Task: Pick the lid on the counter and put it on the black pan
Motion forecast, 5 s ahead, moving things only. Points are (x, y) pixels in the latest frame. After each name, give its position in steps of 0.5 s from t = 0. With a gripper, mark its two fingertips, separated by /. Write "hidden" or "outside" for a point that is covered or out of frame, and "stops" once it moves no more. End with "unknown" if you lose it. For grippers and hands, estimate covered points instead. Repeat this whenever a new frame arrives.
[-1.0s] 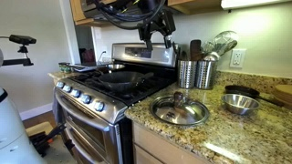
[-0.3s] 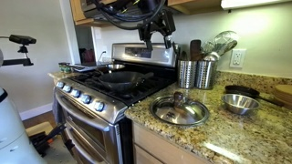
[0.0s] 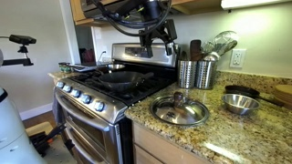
steel lid with knob: (179, 109) (179, 109) (179, 109) (179, 109) (179, 109) (179, 109) (179, 109) (181, 108) (183, 102) (185, 83) (174, 68)
gripper: (169, 55)/(152, 57) (181, 69)/(161, 69) (189, 77)/(168, 75) (184, 86)/(165, 83) (185, 93)/(167, 90) (186, 98)/(168, 95) (185, 101)/(172, 99) (183, 102)/(175, 100) (185, 94)/(176, 93) (187, 74)/(177, 74) (180, 58)/(170, 59)

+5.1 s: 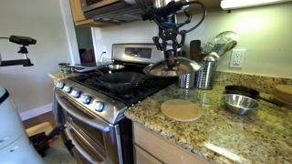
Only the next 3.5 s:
steel lid with knob: (173, 67) (154, 66) (135, 66) (123, 71) (119, 74) (119, 75) stops
gripper: (177, 57)/(168, 59) (155, 53)/(147, 54) (138, 58)/(130, 59) (128, 65)/(120, 65) (123, 67)/(115, 67) (125, 69)/(117, 70) (126, 69)/(119, 70) (128, 69)/(119, 70)

